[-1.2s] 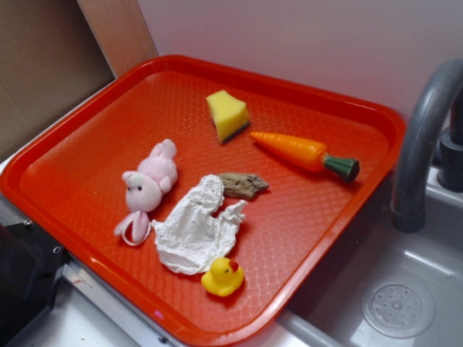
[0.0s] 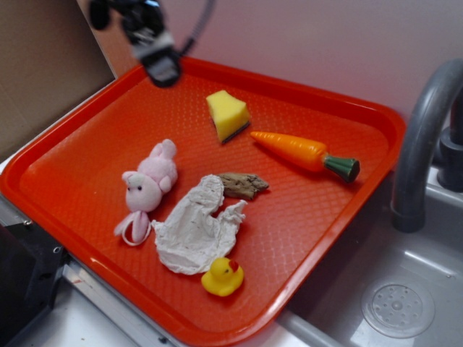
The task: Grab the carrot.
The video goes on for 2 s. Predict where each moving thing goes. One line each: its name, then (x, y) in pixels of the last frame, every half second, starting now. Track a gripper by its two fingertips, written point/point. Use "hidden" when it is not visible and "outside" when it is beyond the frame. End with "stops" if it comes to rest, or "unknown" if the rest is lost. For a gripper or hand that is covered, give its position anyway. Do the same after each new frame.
orange toy carrot: (304, 154) (304, 154) (305, 150) (299, 140) (293, 131)
robot's right gripper: (154, 30)/(168, 67) (270, 65)/(261, 116) (306, 124)/(292, 166) (305, 136)/(296, 165) (281, 137)/(286, 162)

